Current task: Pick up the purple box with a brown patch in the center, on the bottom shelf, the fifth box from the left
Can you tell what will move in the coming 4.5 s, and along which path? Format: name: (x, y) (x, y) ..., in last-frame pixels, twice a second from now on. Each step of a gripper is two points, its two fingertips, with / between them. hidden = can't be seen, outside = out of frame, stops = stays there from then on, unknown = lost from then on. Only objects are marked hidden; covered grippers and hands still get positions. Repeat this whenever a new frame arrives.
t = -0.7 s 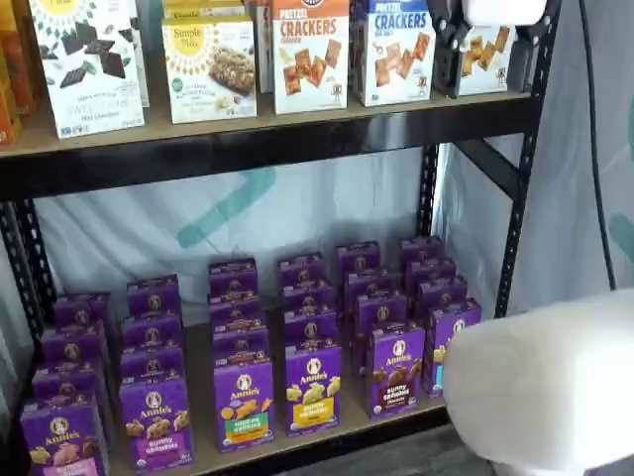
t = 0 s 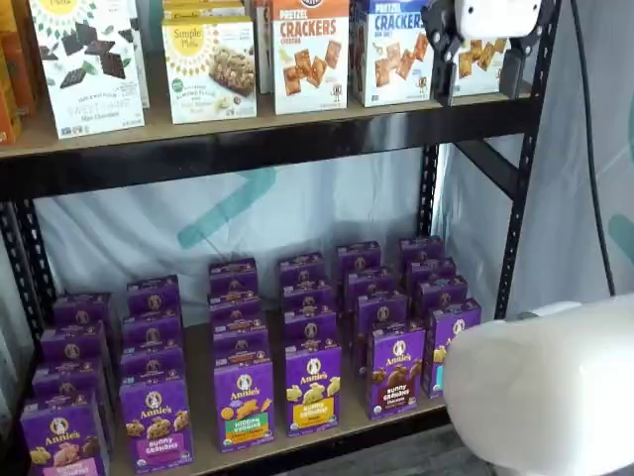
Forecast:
white gripper with black fingers: (446, 105)/(510, 98) (428, 162)/(490, 155) (417, 214)/(475, 206) (412, 256)/(465, 247) (406, 288)/(457, 278) (402, 317)/(451, 308) (394, 339)/(443, 330) (380, 353)/(430, 343) (372, 356)/(422, 347) (368, 354)/(418, 345)

